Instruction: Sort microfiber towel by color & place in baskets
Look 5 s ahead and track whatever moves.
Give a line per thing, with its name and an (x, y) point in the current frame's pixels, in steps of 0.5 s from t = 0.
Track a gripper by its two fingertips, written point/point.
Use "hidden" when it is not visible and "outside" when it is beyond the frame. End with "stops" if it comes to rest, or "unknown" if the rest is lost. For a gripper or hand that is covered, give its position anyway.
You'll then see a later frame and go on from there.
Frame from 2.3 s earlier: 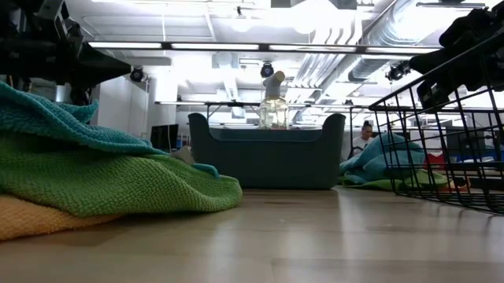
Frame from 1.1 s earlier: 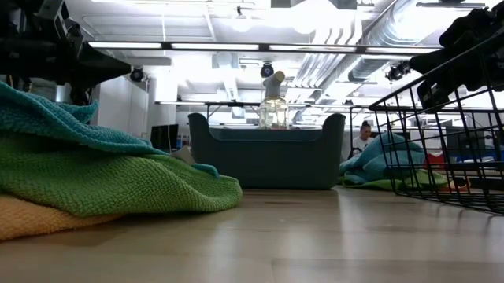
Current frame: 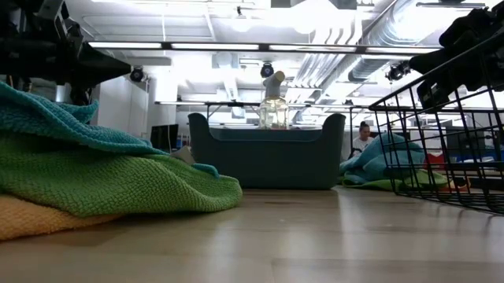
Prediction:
robot's left gripper: (131, 69)/(131, 69) (131, 69)/(131, 69) (131, 70)/(131, 70) (131, 70)/(131, 69) (131, 69)/(131, 69) (131, 9)/(131, 7) (114, 64)/(124, 61) (101, 118)/(116, 121) (105, 142)/(121, 143) (120, 147)/(122, 147) (148, 86)/(148, 86)

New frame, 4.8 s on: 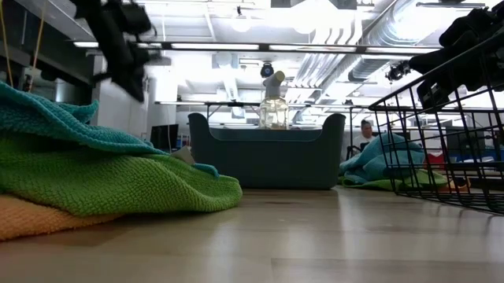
teal towel: (130, 157) (130, 157) (130, 157) (149, 113) (169, 69) (250, 12) (283, 45) (262, 107) (257, 131) stops
robot's left gripper: (142, 101)/(142, 101) (144, 113)/(148, 112) (136, 137)/(139, 139) (137, 139)/(137, 140) (163, 24)/(164, 24) outside outside (257, 85)/(258, 84) (228, 87)/(232, 74) (219, 12)/outside (192, 5)/outside
robot's right gripper: (411, 64)/(411, 65) (411, 64)/(411, 64) (411, 64)/(411, 64) (411, 64)/(411, 65) (411, 64)/(411, 65) (411, 64)/(411, 64) (411, 65)/(411, 65) (411, 64)/(411, 65) (411, 64)/(411, 65) (406, 56)/(406, 56) (385, 15)/(385, 16)

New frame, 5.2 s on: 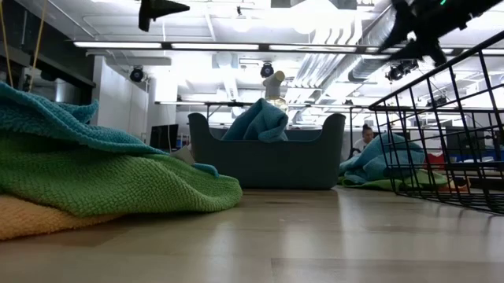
teal towel: (257, 134) (257, 134) (257, 134) (257, 134) (257, 134) (257, 135) (257, 143) (257, 151) stops
teal towel: (383, 160) (383, 160) (383, 160) (338, 123) (293, 86) (259, 64) (268, 104) (277, 138) (280, 148) (280, 141) (280, 141)
robot's left gripper: (190, 7)/outside (187, 15)/outside (185, 21)/(188, 1) (187, 12)/outside (185, 8)/outside (185, 8)/outside (185, 8)/outside (185, 9)/outside (185, 15)/outside (185, 14)/outside (174, 42)/(172, 14)
robot's right gripper: (372, 57)/(378, 64) (371, 135)/(388, 140) (371, 160)/(388, 161) (366, 108)/(366, 108) outside (271, 32)/(271, 32) (269, 64)/(269, 64) (261, 144)/(261, 144) (269, 153)/(269, 154) (261, 107)/(277, 116) (274, 40)/(287, 47)

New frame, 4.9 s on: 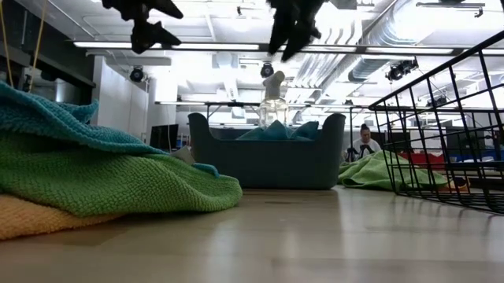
teal towel: (69, 127) (69, 127) (69, 127) (87, 119) (177, 78) (267, 37) (277, 42) (257, 102) (271, 117) (274, 126) (274, 125)
robot's left gripper: (179, 43)/(181, 19) (74, 53)/(12, 15) (36, 82)/outside (14, 128)/outside outside outside outside (273, 39)/(273, 39) (279, 63)/(279, 63) (259, 105)/(260, 102) (240, 69)/(241, 51)
robot's right gripper: (271, 55)/(283, 62) (299, 25)/(312, 32) (310, 40)/(321, 44) (312, 42)/(322, 45) (313, 42)/(323, 45) (308, 35)/(320, 38) (329, 9)/(346, 13) (340, 9)/(358, 13) (343, 10)/(361, 14) (342, 9)/(361, 13) (372, 71)/(391, 73)

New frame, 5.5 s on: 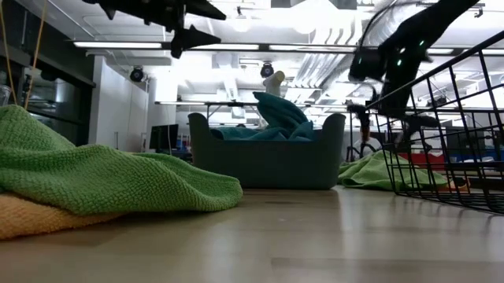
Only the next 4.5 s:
green towel: (390, 174) (386, 161) (383, 113) (416, 21) (477, 65) (502, 153) (501, 154) stops
robot's left gripper: (221, 40)/(225, 18) (221, 34)/(225, 11) (201, 2)/outside (203, 7)/outside (202, 8)/outside (202, 10)/outside (201, 25)/(207, 5) (136, 110)/(149, 108) (111, 152)/(123, 156) (120, 152)/(120, 152)
robot's right gripper: (363, 147)/(390, 153) (379, 160)/(390, 160) (371, 68)/(371, 68) outside outside outside outside outside/(354, 25) (325, 31)/(340, 54) (328, 25)/(342, 49)

